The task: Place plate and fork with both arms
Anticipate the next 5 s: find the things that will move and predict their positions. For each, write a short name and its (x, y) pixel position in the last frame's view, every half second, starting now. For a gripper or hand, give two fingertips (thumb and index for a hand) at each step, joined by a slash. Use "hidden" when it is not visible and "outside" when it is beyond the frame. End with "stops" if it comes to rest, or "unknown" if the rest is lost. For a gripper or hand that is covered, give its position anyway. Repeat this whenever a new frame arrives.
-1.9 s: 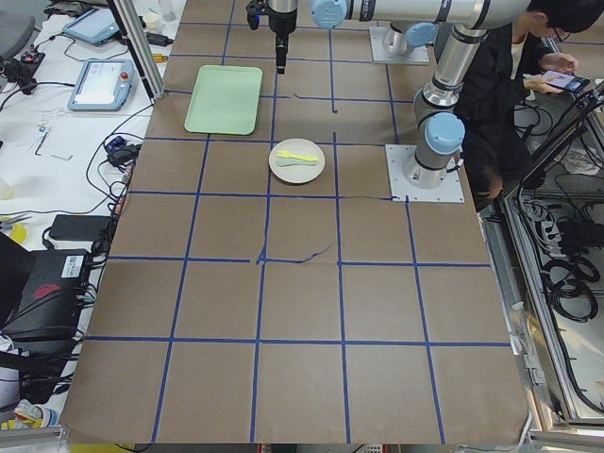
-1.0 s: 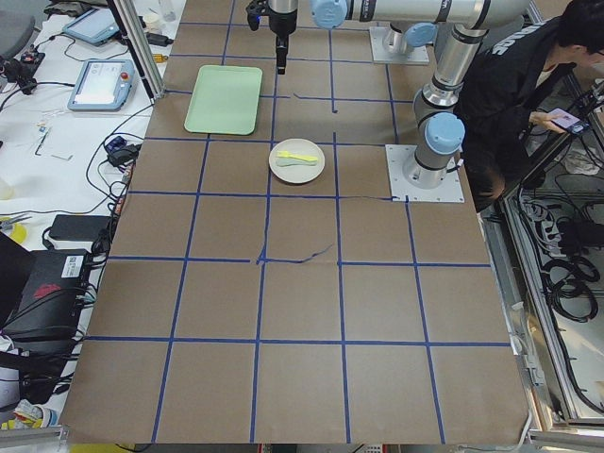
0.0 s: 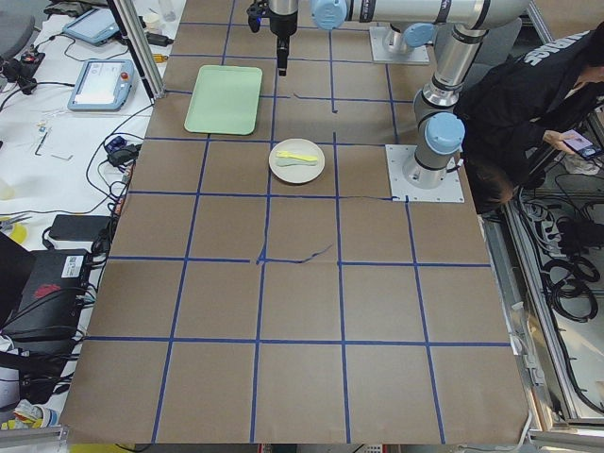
round cream plate: (296, 160) (296, 160) (296, 160) (296, 160) (296, 160) (296, 160) (296, 160) (289, 152) (266, 126) (234, 106) (222, 100)
yellow plastic fork: (296, 156) (296, 156) (296, 156) (296, 156) (296, 156) (296, 156) (296, 156) (289, 148) (267, 123) hidden hidden
pale green spoon: (295, 162) (295, 162) (295, 162) (295, 162) (295, 162) (295, 162) (295, 162) (288, 155) (266, 130) hidden hidden
hand on the left: (573, 137)/(576, 152) outside outside outside outside outside outside outside outside (601, 119)/(602, 127) (601, 119)/(602, 127)
robot's left gripper: (283, 77)/(284, 58) (283, 76)/(283, 58) (283, 76)/(283, 58) (283, 99)/(282, 80) (289, 168)/(288, 147) (297, 187)/(296, 171) (300, 186)/(299, 180) (292, 179)/(292, 177) (266, 148)/(266, 147) (230, 125)/(230, 124) (220, 120)/(220, 119)

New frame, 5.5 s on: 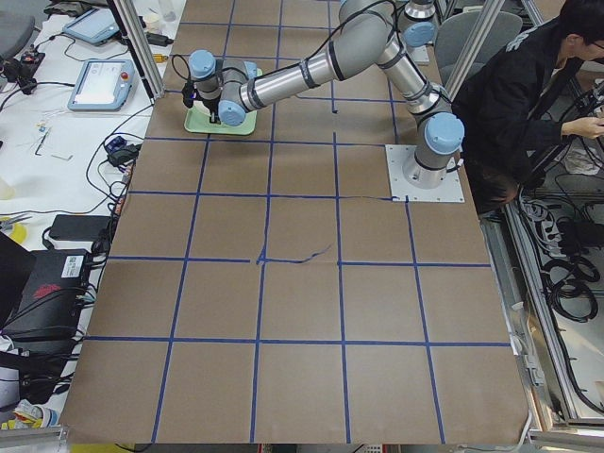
hand on the left: (601, 119)/(602, 126) (582, 92)/(590, 102) (561, 79)/(568, 90) (539, 68)/(544, 80) (514, 58)/(519, 70) (513, 55)/(519, 65) (515, 51)/(520, 62) stops
hand on the right: outside outside outside (532, 60)/(544, 64) (520, 58)/(526, 66) (520, 56)/(522, 66) stops
robot's left gripper: (219, 123)/(219, 116) (237, 101)/(238, 82) (276, 74)/(276, 54) (287, 76)/(286, 56) stops
robot's right gripper: outside outside outside (272, 2)/outside (241, 46)/(242, 31) (220, 81)/(226, 66) (221, 96)/(226, 84) (226, 100)/(229, 88) stops

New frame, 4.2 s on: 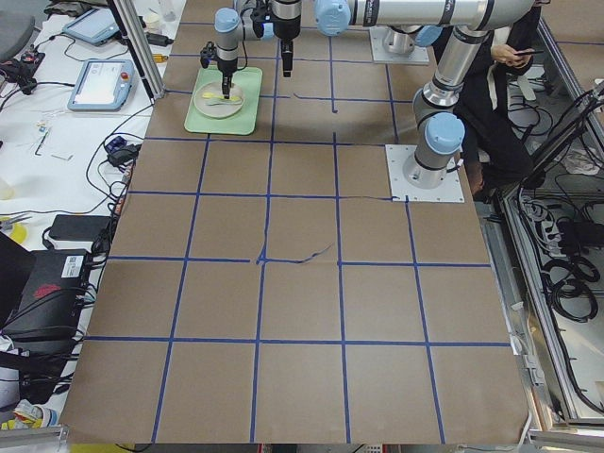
yellow plastic fork: (220, 96) (220, 96) (220, 96) (220, 96) (221, 94) (222, 86) (222, 78) (224, 74) (228, 76) stops
robot's right gripper: (227, 101)/(229, 90) (228, 103)/(229, 93) (228, 102)/(229, 93) (228, 102)/(229, 94) (230, 102)/(231, 97) (230, 99)/(231, 96) (228, 83)/(228, 80) (235, 81)/(235, 78) (237, 81)/(238, 78) (236, 74)/(237, 64) (253, 25)/(255, 12)

